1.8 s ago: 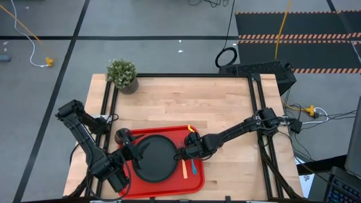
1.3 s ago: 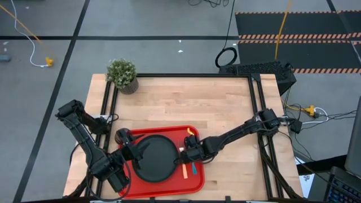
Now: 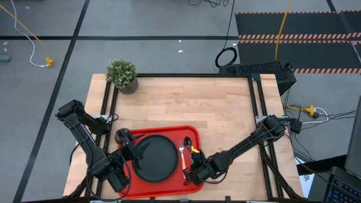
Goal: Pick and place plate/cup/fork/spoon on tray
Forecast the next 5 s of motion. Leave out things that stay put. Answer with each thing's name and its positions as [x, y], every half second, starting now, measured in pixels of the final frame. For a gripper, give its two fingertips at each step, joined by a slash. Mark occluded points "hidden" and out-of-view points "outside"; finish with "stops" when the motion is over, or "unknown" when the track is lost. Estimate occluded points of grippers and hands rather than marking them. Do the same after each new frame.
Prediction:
robot's left gripper: [146, 134]/[150, 142] [146, 134]/[150, 142] [146, 134]/[150, 142] [143, 136]/[147, 144] [143, 141]/[144, 145] [156, 146]/[156, 146] [153, 134]/[153, 135] [147, 130]/[147, 130] [149, 127]/[149, 128] stops
robot's right gripper: [191, 169]/[192, 168] [189, 171]/[190, 171] [187, 173]/[189, 172] [186, 170]/[187, 168] [190, 157]/[190, 157] [206, 148]/[206, 148] [222, 144]/[222, 144] [228, 140]/[228, 140] [233, 139]/[233, 139] [231, 136]/[231, 136] [227, 128]/[227, 128]

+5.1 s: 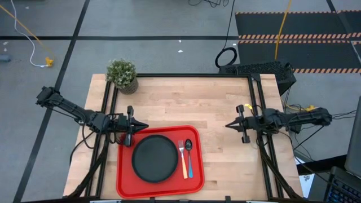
robot's left gripper: [149, 126]/[149, 126] [149, 126]/[149, 127] [149, 126]/[149, 127] [149, 127]/[149, 127] [149, 127]/[149, 127] [145, 128]/[145, 128] [146, 126]/[146, 126] [148, 121]/[148, 122] [145, 119]/[145, 119] [142, 118]/[142, 118] [140, 116]/[140, 117]

